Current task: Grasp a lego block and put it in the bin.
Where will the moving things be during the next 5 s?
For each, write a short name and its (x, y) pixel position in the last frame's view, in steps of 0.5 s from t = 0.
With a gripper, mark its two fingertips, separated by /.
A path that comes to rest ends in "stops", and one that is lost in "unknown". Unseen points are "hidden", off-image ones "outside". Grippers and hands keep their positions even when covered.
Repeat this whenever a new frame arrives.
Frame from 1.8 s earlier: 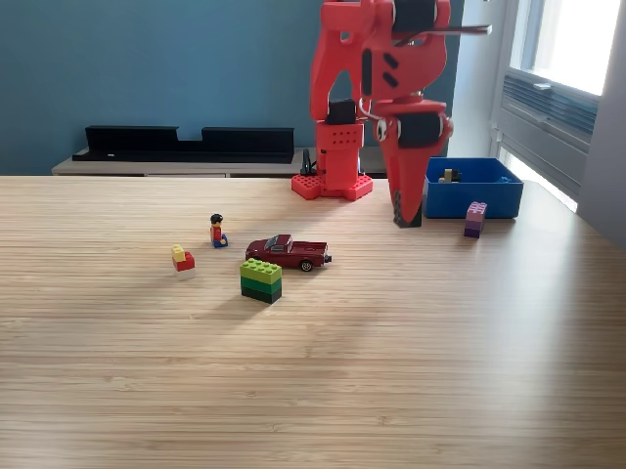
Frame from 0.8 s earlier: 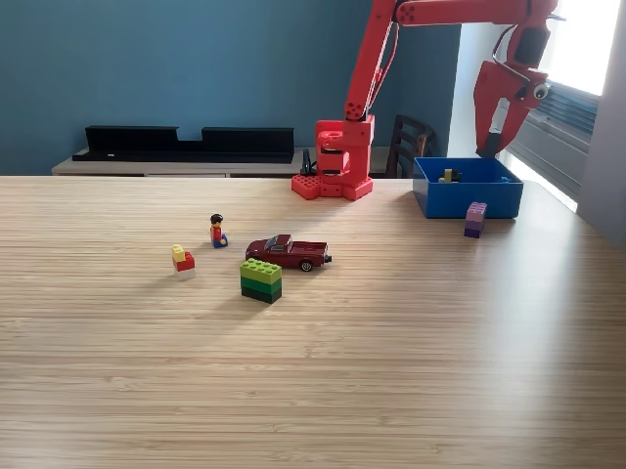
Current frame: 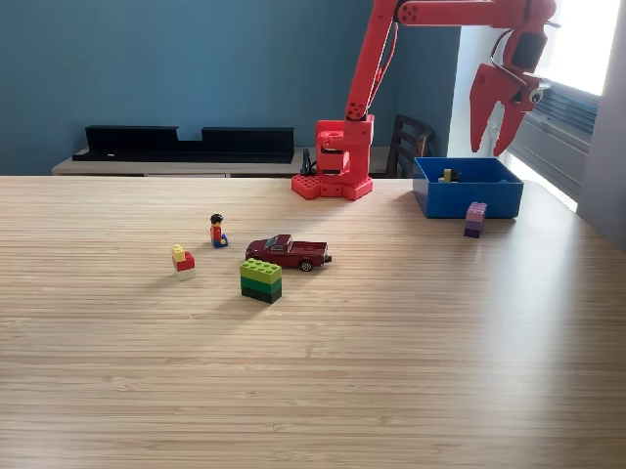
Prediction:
gripper: (477, 154)/(492, 156) (458, 174)/(458, 174) (411, 184)/(411, 184) (404, 185)/(404, 185) (382, 186)/(383, 186) (294, 180)/(294, 180) (209, 206)/(209, 206) (195, 231)/(171, 233) (196, 241)/(168, 244) (201, 268)/(174, 277) (187, 264)/(173, 268)

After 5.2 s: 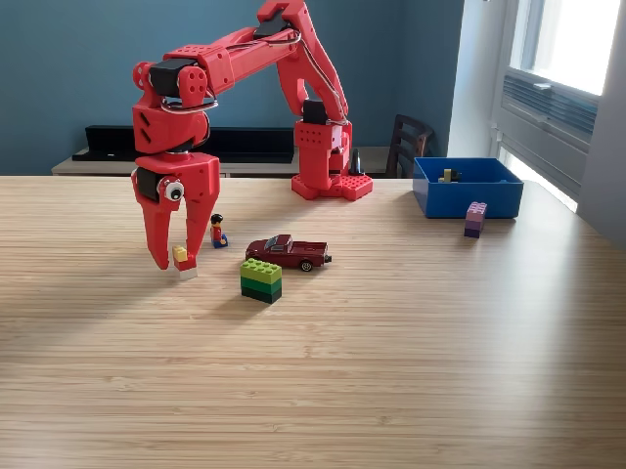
yellow, red and white lego stack: (185, 263) (184, 263) (184, 264) (184, 263) (243, 243) (342, 212) (441, 181) (481, 140) (486, 154) (492, 169) (497, 184)
gripper: (187, 265)/(169, 269) (184, 266)/(167, 270) (191, 269)/(174, 275) (191, 269)/(183, 271) (192, 258)/(184, 260) (248, 216)/(243, 220) (436, 185)/(442, 188) (473, 144)/(481, 145) (457, 144)/(465, 146) (457, 147)/(471, 150) (418, 159)/(418, 159)

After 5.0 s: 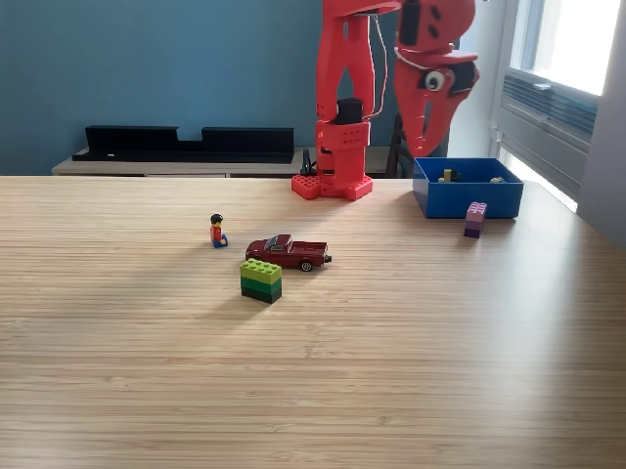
green lego stack: (261, 280) (261, 280) (261, 280) (261, 280) (261, 280) (261, 280) (262, 280) (265, 278) (302, 250) (392, 185) (446, 146)
gripper: (418, 159)/(418, 159) (354, 200)/(354, 200) (348, 203)/(348, 203) (335, 203)/(335, 203) (305, 209)/(303, 209) (281, 206)/(265, 208) (269, 264)/(250, 275) (267, 291)/(261, 295) (272, 283)/(267, 288) (345, 212)/(345, 216) (474, 148)/(482, 149)

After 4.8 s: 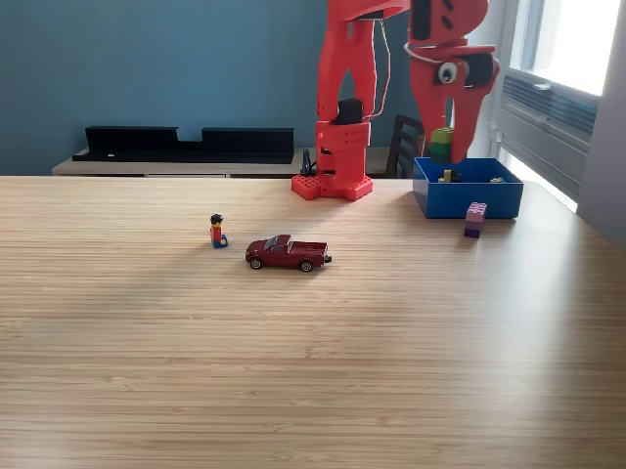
gripper: (441, 162)/(447, 164) (472, 146)/(480, 147) (460, 151)/(490, 155) (470, 148)/(470, 148) (378, 164)/(379, 164) (366, 162)/(366, 162) (367, 162)/(367, 163) (344, 166)/(344, 166) (262, 186)/(262, 186) (253, 204)/(224, 207) (252, 212)/(218, 217)

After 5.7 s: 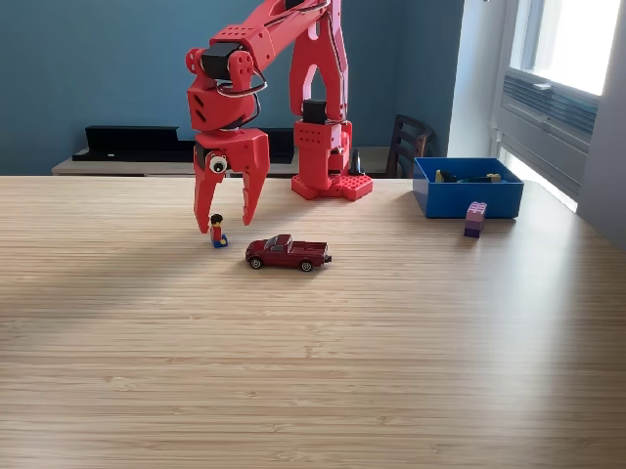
lego minifigure: (218, 232) (218, 232) (218, 232) (240, 222) (295, 197) (351, 172) (440, 146) (483, 133) hidden hidden hidden
gripper: (242, 230)/(212, 235) (230, 234)/(202, 237) (222, 234)/(208, 235) (222, 237)/(219, 238) (218, 224)/(215, 224) (292, 174)/(290, 175) (466, 152)/(468, 153) (487, 135)/(490, 135) (478, 142)/(496, 144) (474, 148)/(474, 148) (399, 169)/(399, 169)

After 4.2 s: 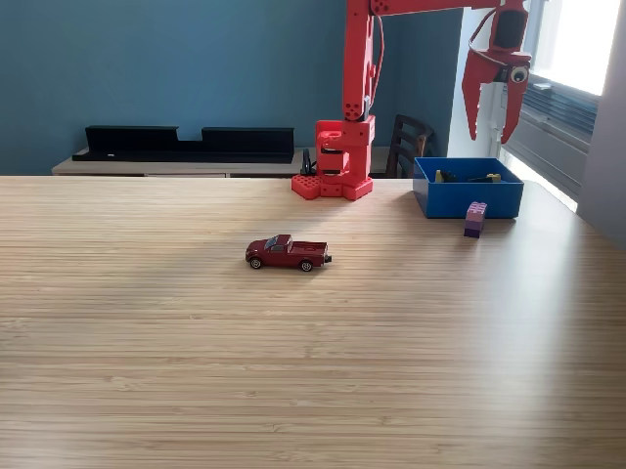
dark red toy pickup truck: (287, 253) (287, 253) (287, 253) (286, 253) (284, 253) (282, 253) (280, 253) (291, 237) (348, 177) (396, 157) (441, 148)
gripper: (477, 142)/(496, 144) (455, 157)/(455, 157) (392, 170)/(392, 170) (379, 178)/(379, 178) (337, 227)/(334, 239) (289, 237)/(279, 254) (279, 256)/(270, 267) (280, 254)/(273, 261) (328, 186)/(325, 192) (471, 153)/(488, 157) (483, 138)/(501, 140)

